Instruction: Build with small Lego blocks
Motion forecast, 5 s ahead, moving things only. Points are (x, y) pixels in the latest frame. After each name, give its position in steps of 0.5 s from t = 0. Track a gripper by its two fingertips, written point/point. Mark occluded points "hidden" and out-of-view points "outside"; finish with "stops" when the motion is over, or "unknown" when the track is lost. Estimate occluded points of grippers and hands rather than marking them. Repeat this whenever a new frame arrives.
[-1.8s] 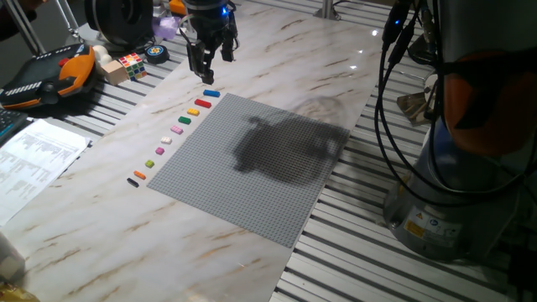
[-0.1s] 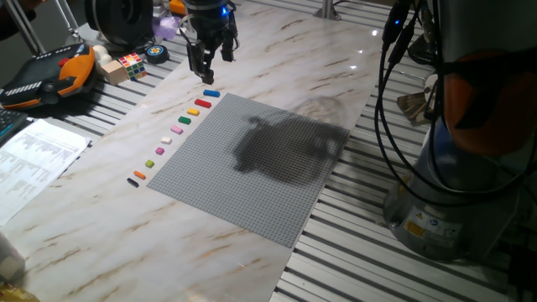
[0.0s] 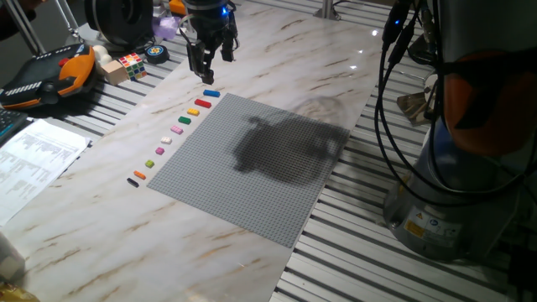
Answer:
gripper: (207, 82)/(228, 60) (209, 79)/(226, 61) (214, 76)/(220, 69) (216, 74)/(216, 74) (218, 79)/(218, 79) (221, 82)/(221, 82) (221, 85)/(221, 85) (222, 87)/(222, 87) stops

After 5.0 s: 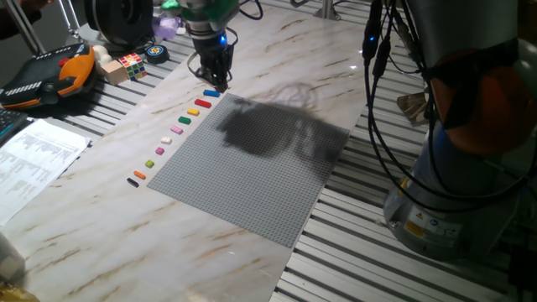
gripper: (222, 90)/(222, 90) (224, 89)/(224, 89) (222, 87)/(222, 87) (223, 89)/(223, 89) (223, 92)/(223, 92) (221, 95)/(221, 95) (220, 96)/(220, 96) (220, 95)/(220, 95) (215, 96)/(219, 90) (211, 95)/(216, 88) (211, 93)/(215, 86)

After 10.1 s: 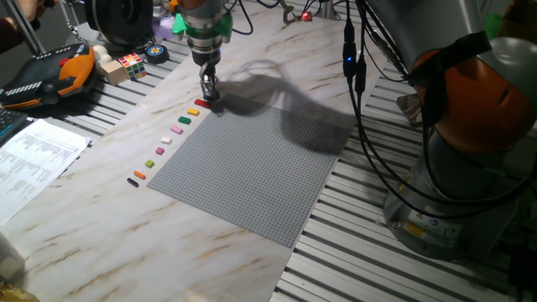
blue Lego brick: (211, 96) (211, 96) (211, 96) (211, 95) (218, 96) (224, 96) (231, 97) stops
gripper: (211, 99)/(213, 91) (212, 100)/(213, 93) (213, 99)/(213, 95) (213, 97)/(214, 93) (217, 91)/(218, 88) (226, 94)/(228, 91) (232, 99)/(235, 96) stops

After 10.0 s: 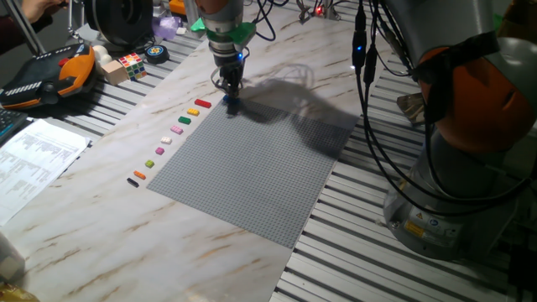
gripper: (236, 97)/(236, 97) (236, 96)/(236, 96) (234, 93)/(234, 93) (224, 93)/(224, 93) (211, 99)/(213, 96) (204, 103)/(207, 99) stops

